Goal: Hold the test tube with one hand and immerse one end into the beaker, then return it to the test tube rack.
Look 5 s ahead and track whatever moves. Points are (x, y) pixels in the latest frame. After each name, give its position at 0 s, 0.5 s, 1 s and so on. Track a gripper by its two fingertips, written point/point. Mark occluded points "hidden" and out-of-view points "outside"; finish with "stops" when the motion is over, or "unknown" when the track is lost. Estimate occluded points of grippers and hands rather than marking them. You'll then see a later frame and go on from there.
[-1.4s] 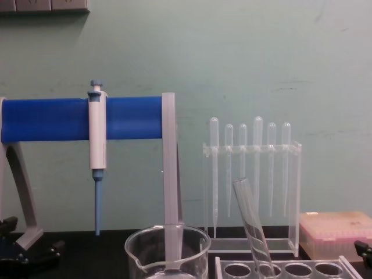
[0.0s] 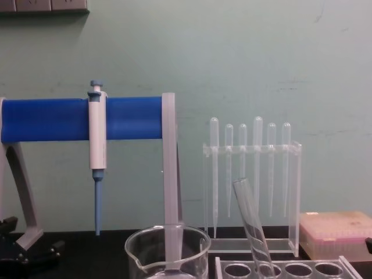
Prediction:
glass test tube: (260, 252) (260, 252) (260, 252) (261, 247) (265, 224) (269, 200) (271, 185) (271, 183) stops
robot's right gripper: outside (307, 246)/(344, 209) (235, 246)/(270, 210) (221, 240)/(251, 214) (233, 234)/(246, 223) (245, 190)/(255, 185) (251, 152)/(262, 148) stops

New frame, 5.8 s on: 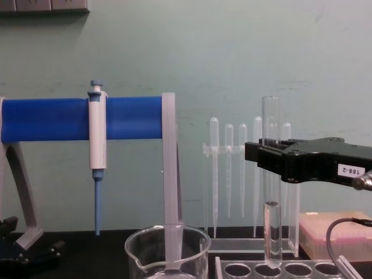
glass test tube: (271, 182) (271, 182) (271, 182) (271, 182) (271, 182) (257, 163) (202, 153) (171, 191) (170, 236) (170, 239) (170, 239)
robot's right gripper: (251, 152)/(262, 148) (252, 152)/(262, 148) (252, 152)/(262, 148) (252, 152)/(262, 148) (251, 152)/(262, 148) (249, 146)/(259, 142) (176, 101)/(187, 98) (146, 174)/(157, 168) (149, 210)/(160, 205) stops

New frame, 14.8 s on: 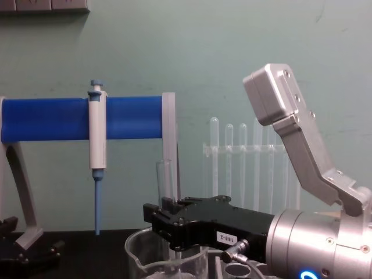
glass test tube: (170, 239) (170, 239) (170, 239) (170, 184) (226, 123) (277, 186) (264, 209) (264, 237) (259, 252) stops
robot's right gripper: (150, 212)/(161, 206) (150, 212)/(161, 206) (150, 212)/(161, 206) (149, 156)/(161, 152) (206, 94)/(218, 91) (256, 154)/(266, 150) (243, 180)/(253, 176) (243, 213)/(253, 207) (239, 236)/(253, 226) (292, 267)/(327, 243) (362, 232)/outside

